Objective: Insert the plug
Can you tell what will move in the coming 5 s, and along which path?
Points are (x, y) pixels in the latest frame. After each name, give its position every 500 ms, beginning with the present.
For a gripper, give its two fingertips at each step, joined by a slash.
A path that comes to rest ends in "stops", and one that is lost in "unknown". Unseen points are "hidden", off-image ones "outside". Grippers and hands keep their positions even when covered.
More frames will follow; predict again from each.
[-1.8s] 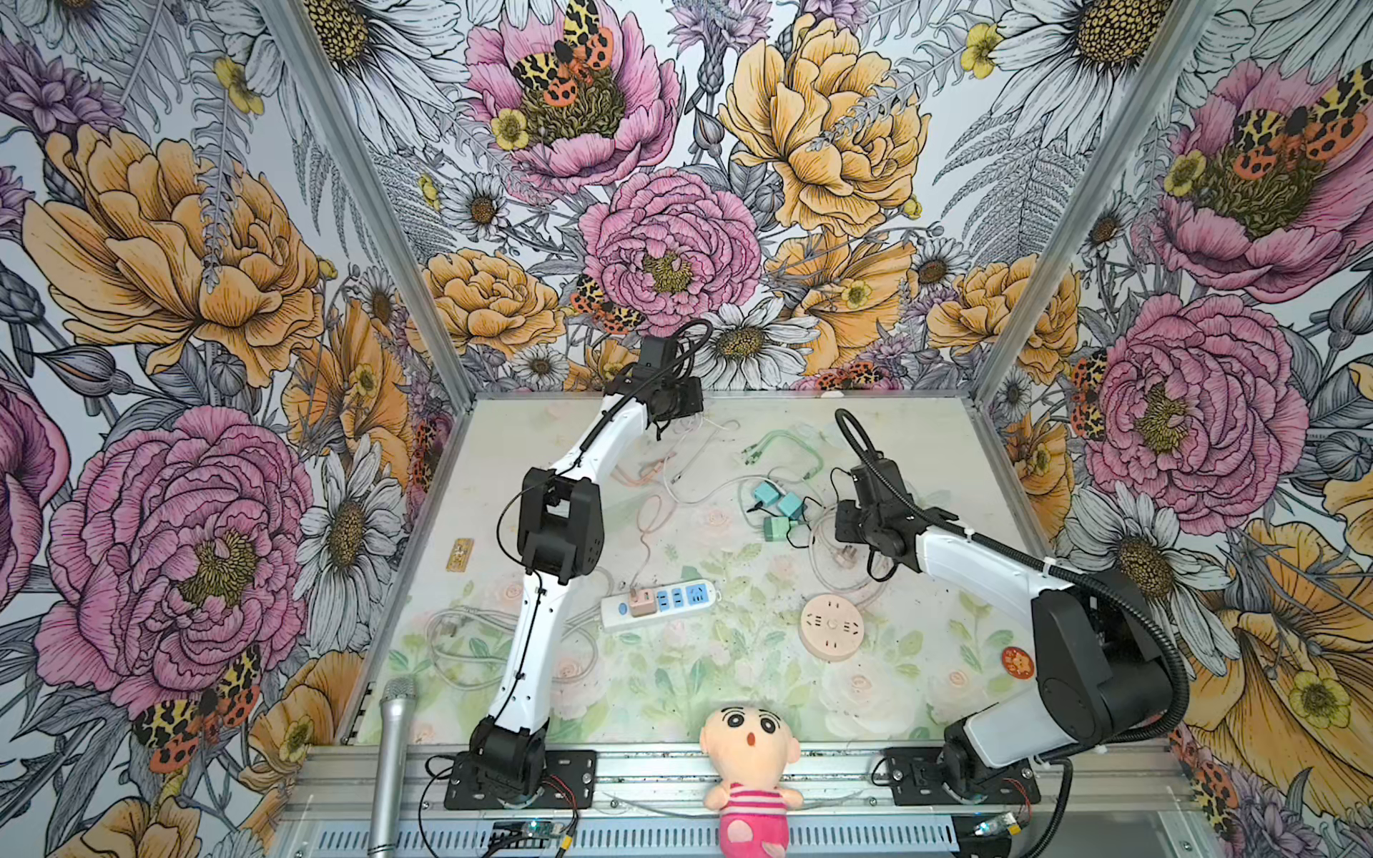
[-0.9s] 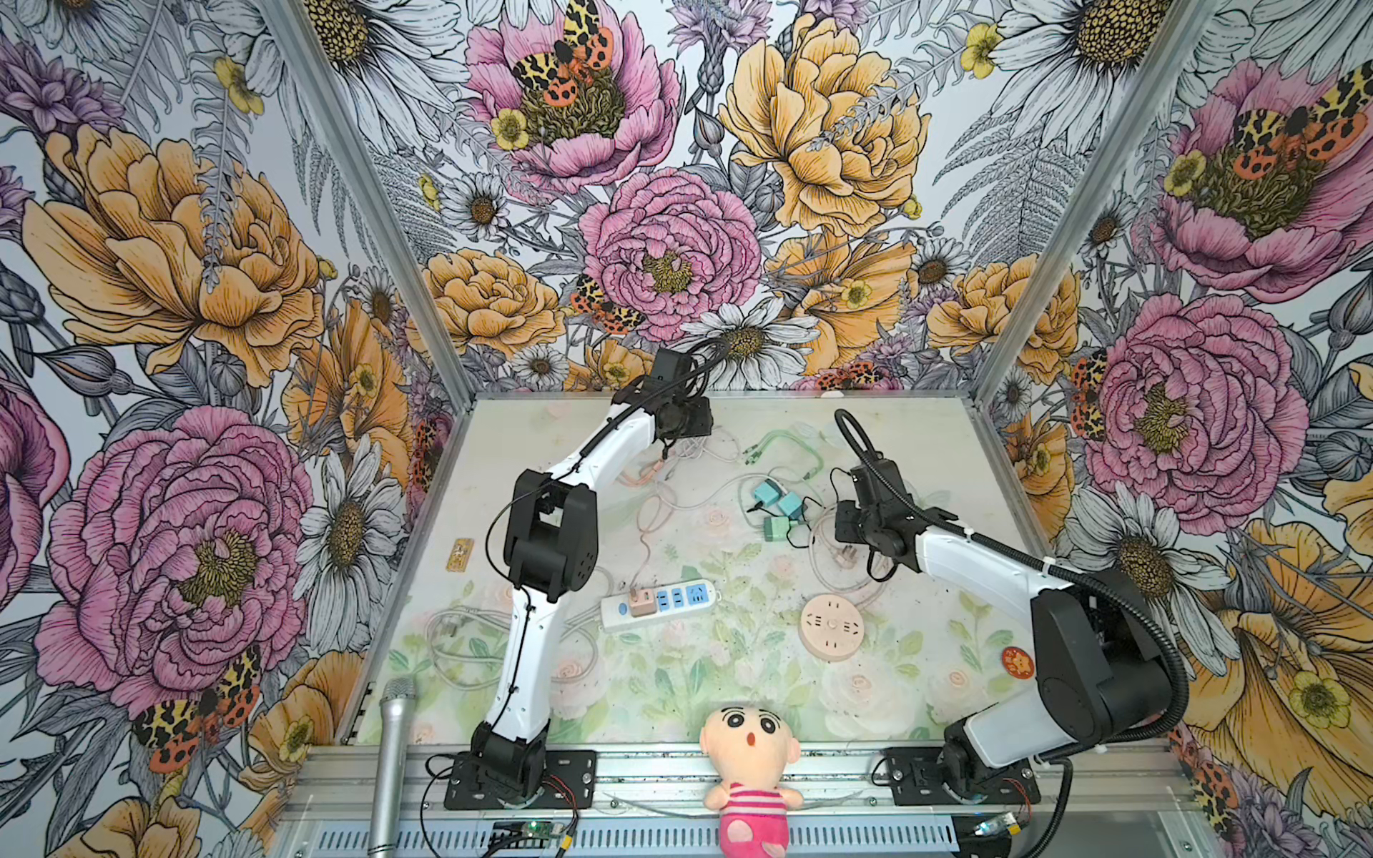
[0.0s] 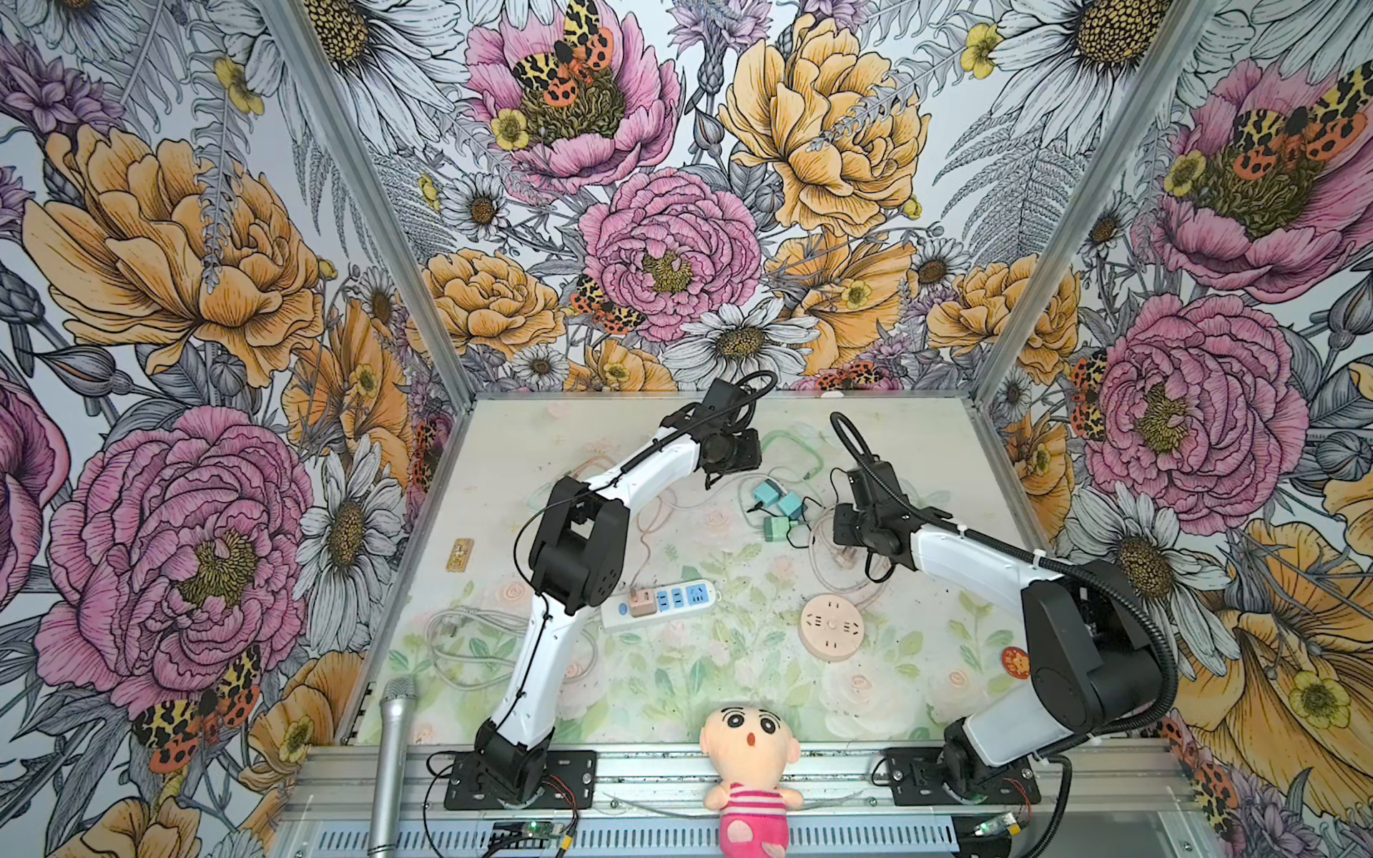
teal plug with white cable: (789, 506) (789, 506) (789, 506) (789, 506) (788, 508) (773, 498) (747, 507) (722, 535) (706, 545) stops
left gripper: (738, 470)/(755, 465) (744, 475)/(760, 468) (749, 478)/(764, 472) (753, 487)/(764, 478) (753, 483)/(761, 477) (757, 463)/(764, 459) (739, 468)/(745, 464) (717, 492)/(723, 488) (710, 496)/(716, 492) (703, 500)/(713, 495) (699, 517)/(715, 509)
right gripper: (835, 536)/(837, 513) (835, 536)/(837, 513) (835, 536)/(837, 513) (835, 536)/(837, 513) (835, 536)/(837, 513) (835, 536)/(837, 513) (831, 535)/(833, 509) (817, 541)/(819, 515) (793, 552)/(792, 525) (781, 558)/(779, 530) (781, 558)/(779, 530)

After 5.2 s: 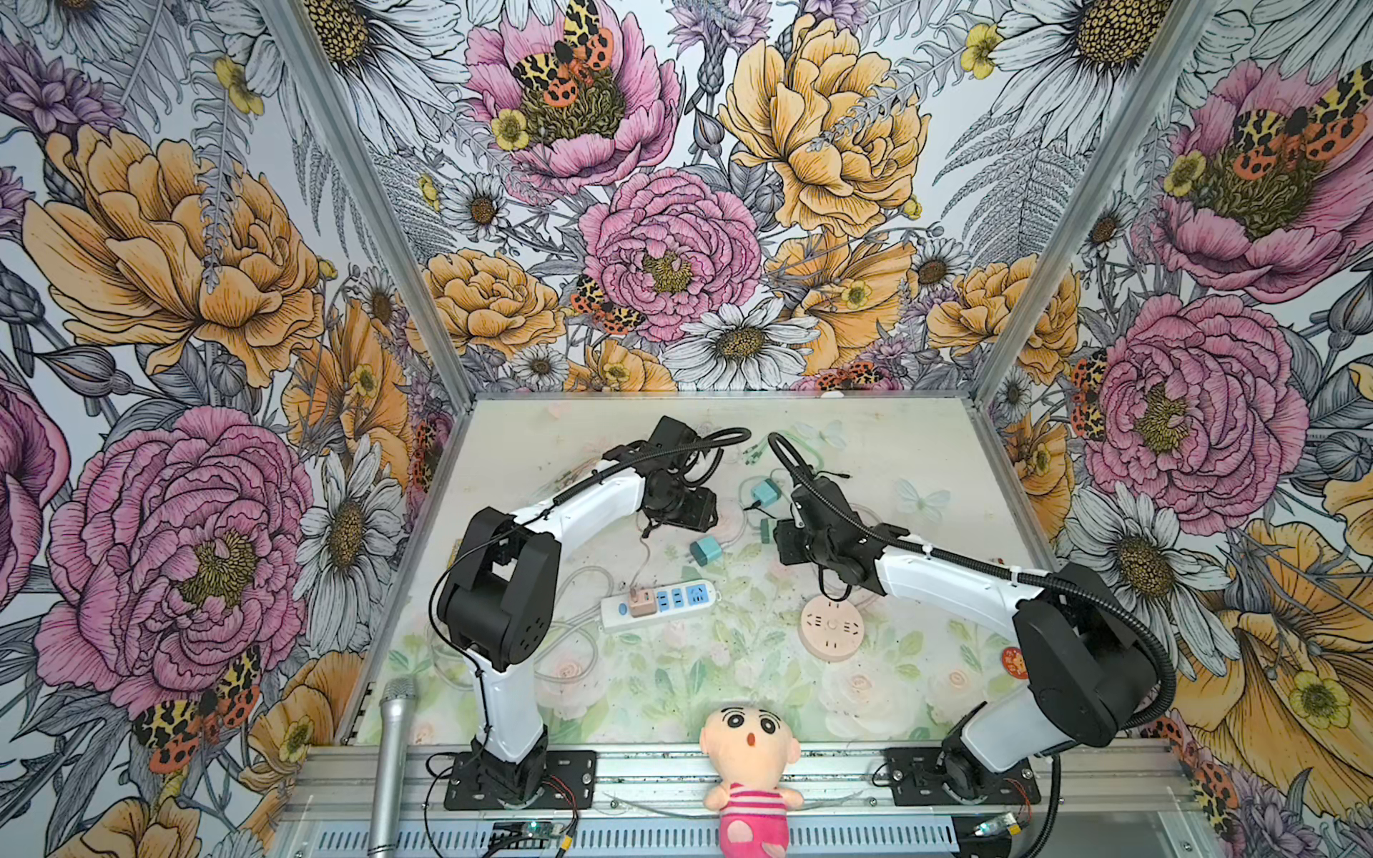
left gripper: (699, 528)/(717, 519) (699, 543)/(718, 530) (699, 558)/(720, 542) (699, 562)/(721, 545) (702, 564)/(723, 547) (704, 562)/(721, 549) (705, 558)/(722, 545) (712, 551)/(729, 538) (719, 558)/(737, 546) stops
right gripper: (781, 558)/(779, 530) (787, 558)/(783, 532) (792, 558)/(788, 534) (796, 558)/(791, 534) (799, 560)/(794, 538) (798, 561)/(793, 538) (783, 554)/(779, 535) (762, 546)/(761, 531) (751, 546)/(751, 530) (743, 547)/(743, 531) (739, 543)/(739, 530)

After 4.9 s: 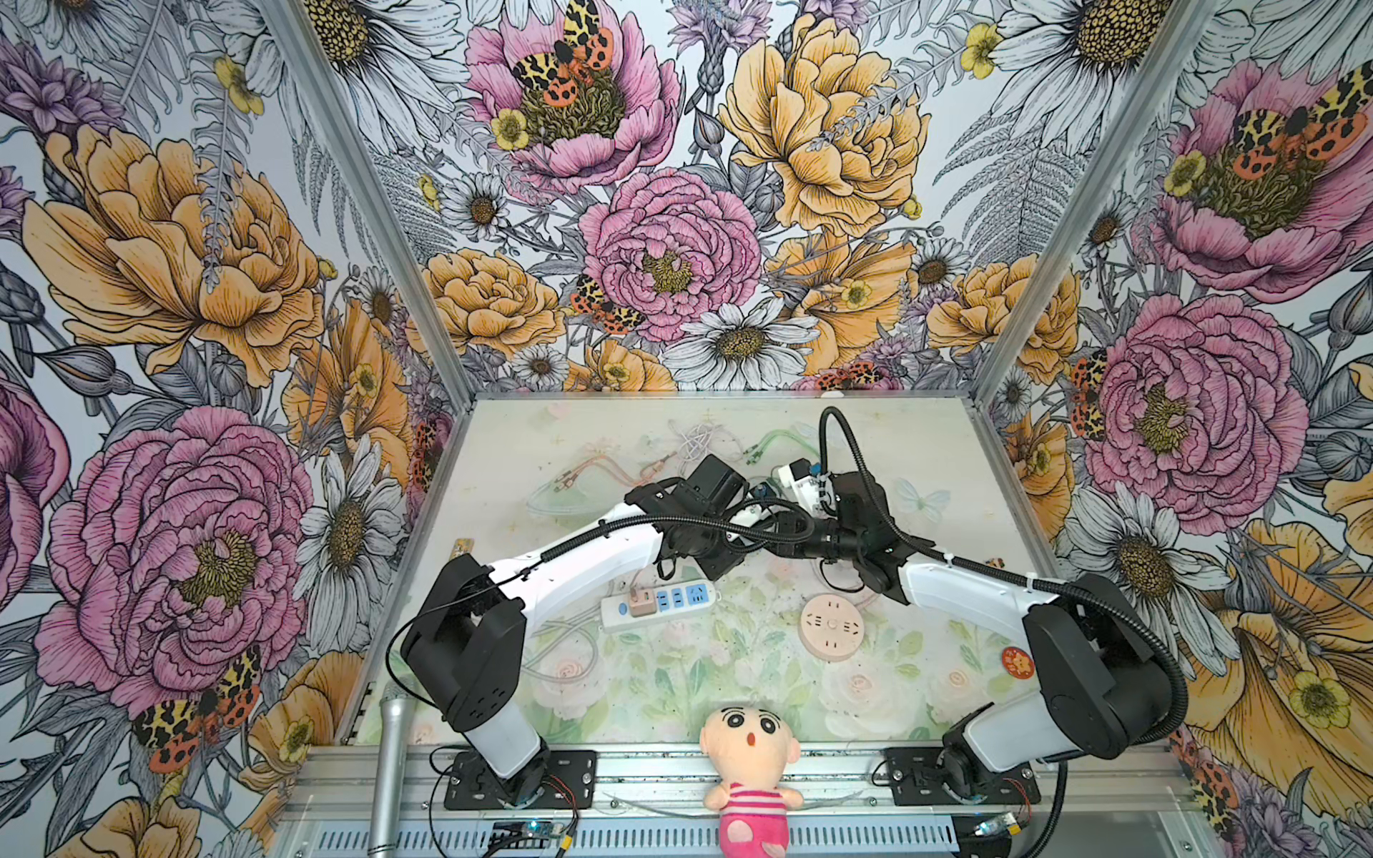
teal plug with white cable: hidden hidden hidden (727, 528) (718, 547) (708, 567) (706, 581) stops
left gripper: (727, 566)/(744, 553) (725, 564)/(749, 545) (662, 535)/(686, 525) (605, 511)/(629, 508) (601, 512)/(625, 509) (597, 514)/(621, 510) (586, 508)/(607, 499) (586, 502)/(605, 489) stops
right gripper: (738, 543)/(738, 530) (740, 543)/(740, 530) (739, 539)/(732, 523) (734, 536)/(721, 517) (721, 556)/(712, 537) (708, 575)/(703, 558) (707, 589)/(703, 572) stops

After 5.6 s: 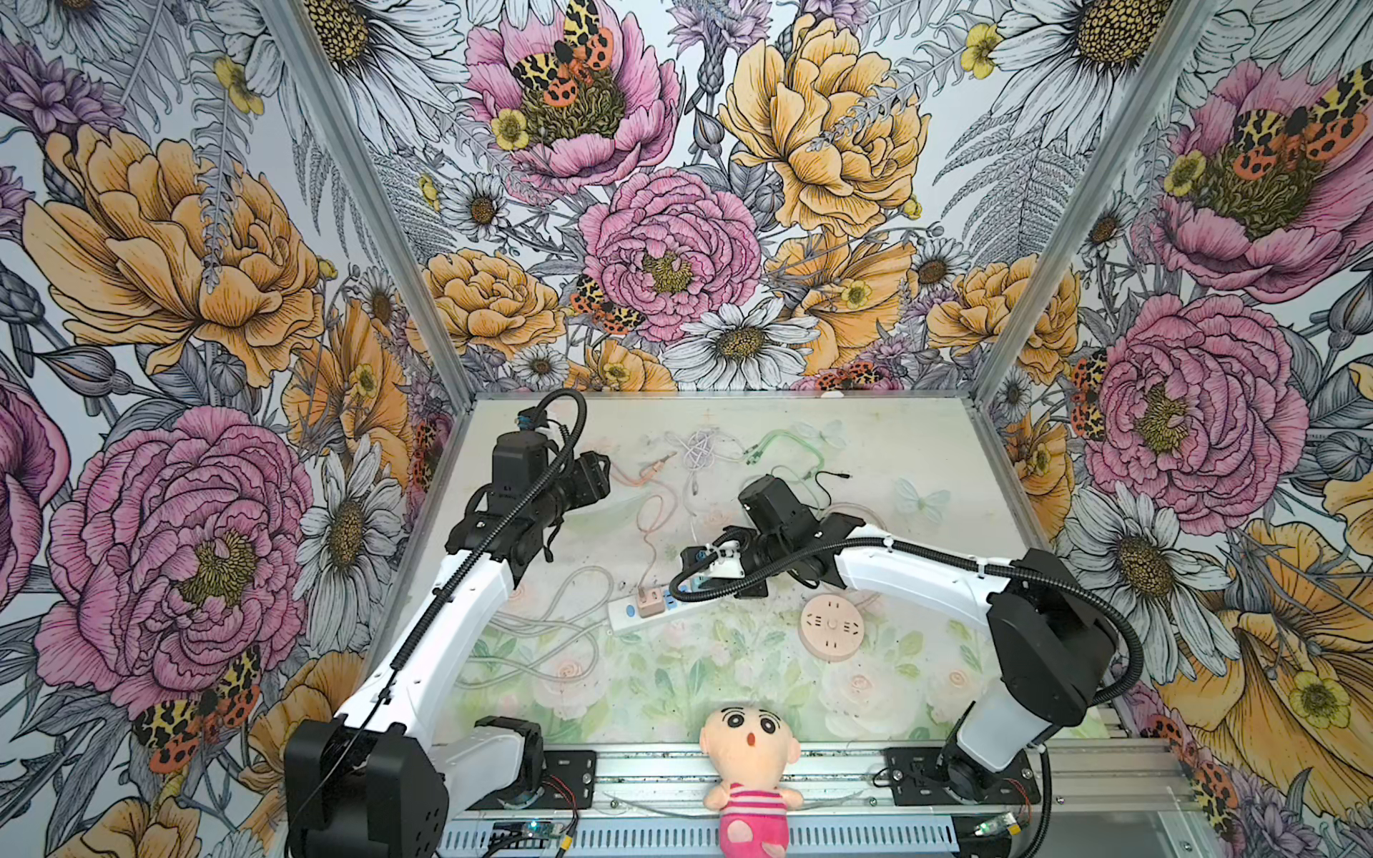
teal plug with white cable: (714, 581) (714, 583) (714, 583) (712, 586) (701, 594) (700, 600) stops
left gripper: (590, 498)/(609, 483) (590, 498)/(609, 483) (590, 498)/(609, 483) (590, 498)/(609, 483) (590, 498)/(609, 483) (590, 498)/(609, 481) (589, 498)/(608, 479) (610, 495)/(630, 477) (648, 492)/(667, 475) (695, 495)/(717, 480) (732, 507)/(751, 490)
right gripper: (717, 590)/(712, 573) (717, 592)/(712, 575) (717, 592)/(712, 575) (714, 594)/(710, 577) (704, 603)/(699, 586) (702, 609)/(698, 592) (703, 614)/(699, 594) (739, 600)/(733, 577) (797, 574)/(789, 548) (869, 545)/(862, 517) (890, 552)/(895, 527)

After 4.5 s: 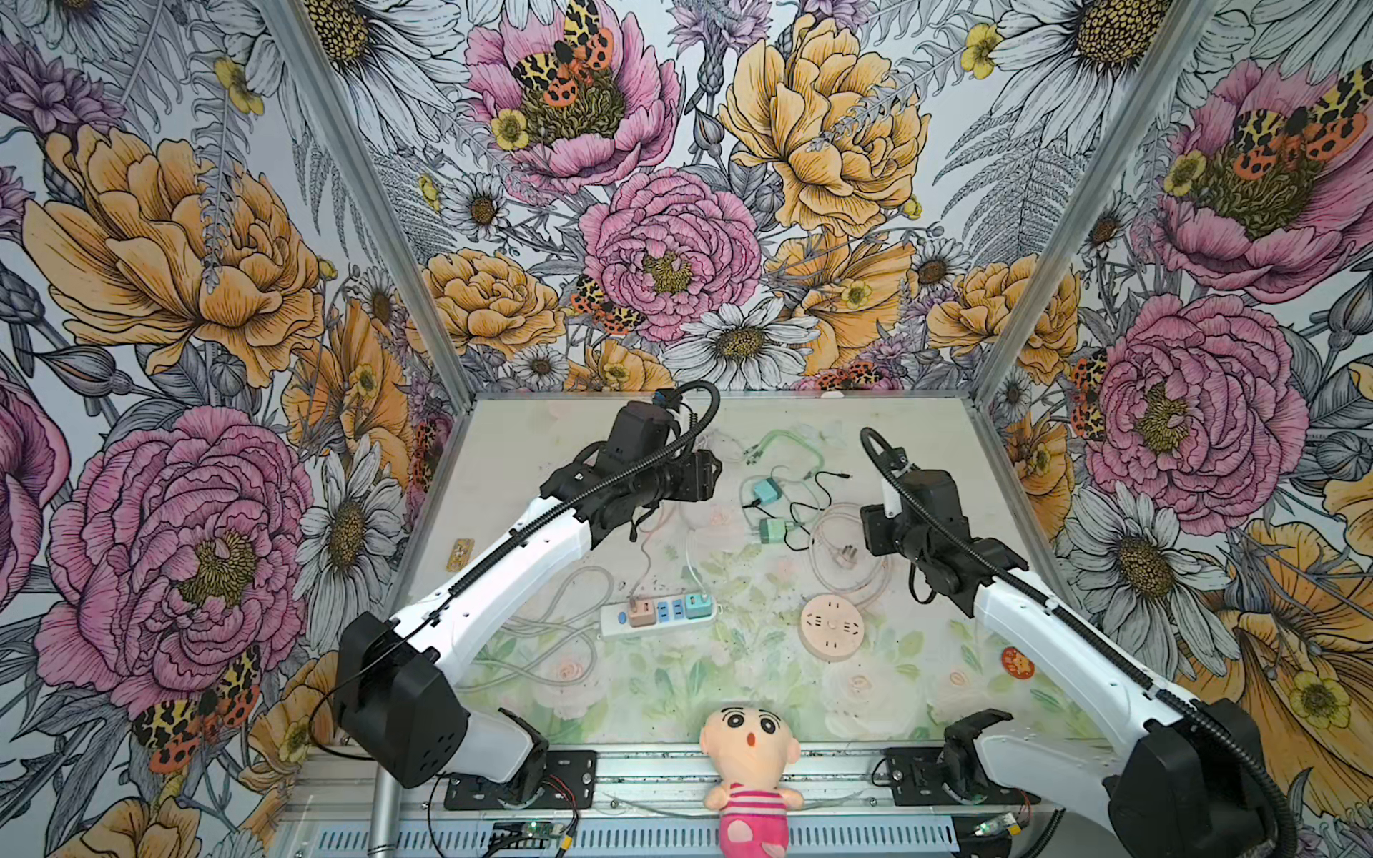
left gripper: (695, 495)/(717, 480) (732, 507)/(751, 490) (743, 508)/(763, 493) (748, 505)/(769, 491) (753, 503)/(774, 490) (757, 504)/(777, 489) (759, 504)/(780, 489) (763, 509)/(783, 494) (761, 499)/(781, 483) (759, 484)/(780, 467) (759, 485)/(781, 468)
right gripper: (869, 545)/(862, 517) (890, 552)/(895, 527) (872, 546)/(881, 523) (877, 541)/(886, 518) (882, 536)/(890, 514) (892, 526)/(900, 503) stops

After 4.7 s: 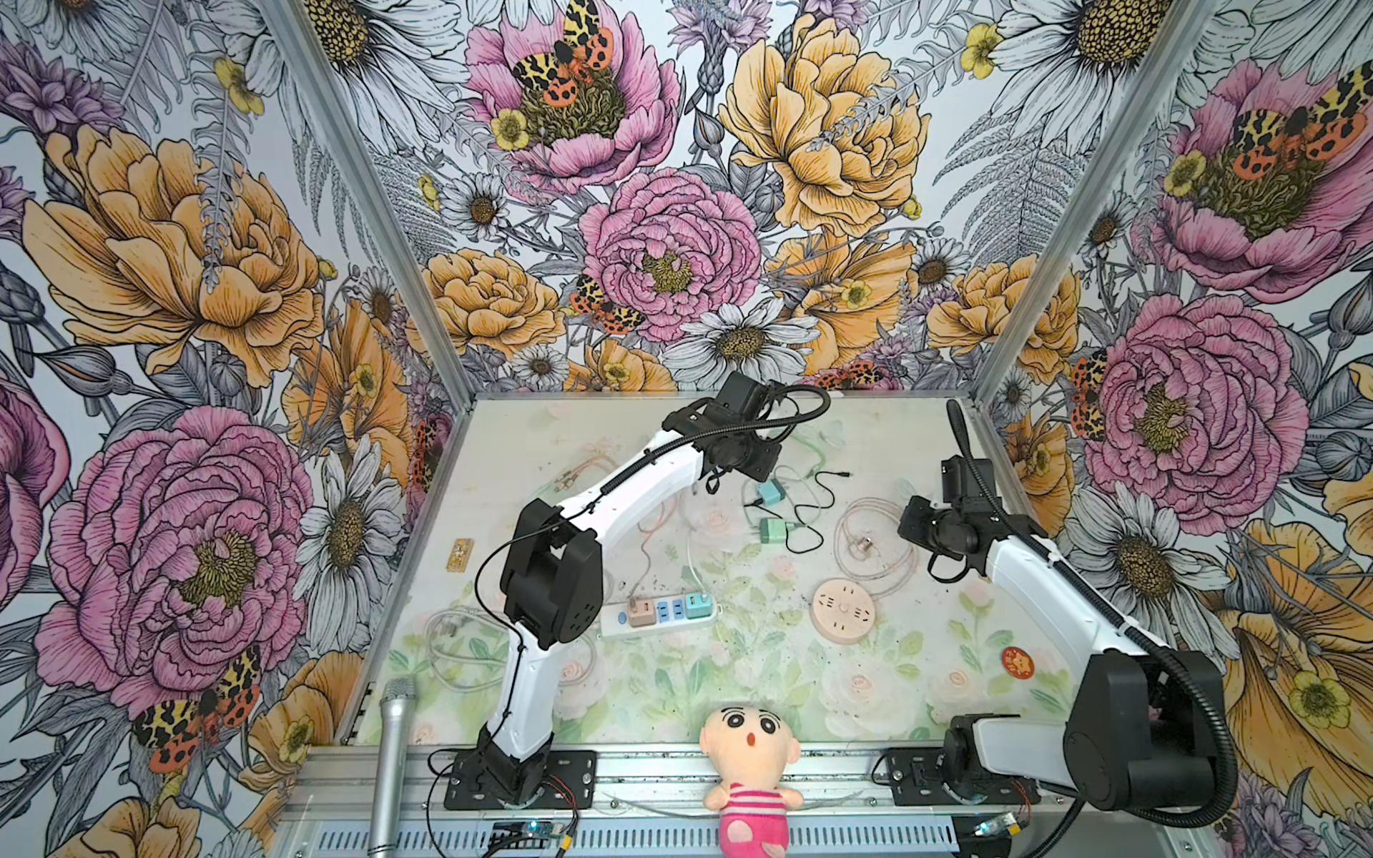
left gripper: (757, 478)/(779, 461) (761, 489)/(782, 472) (764, 500)/(785, 483) (764, 504)/(783, 489) (763, 496)/(780, 484) (762, 469)/(779, 456) (762, 445)/(779, 433) (762, 421)/(779, 409) (757, 415)/(775, 402) (751, 420)/(768, 407) (746, 423)/(763, 410)
right gripper: (897, 534)/(905, 511) (892, 536)/(901, 512) (888, 538)/(897, 513) (888, 538)/(897, 513) (888, 538)/(897, 512) (882, 536)/(890, 511) (854, 536)/(858, 511) (825, 536)/(826, 512) (810, 536)/(808, 514) (804, 536)/(801, 516) (802, 539)/(798, 519)

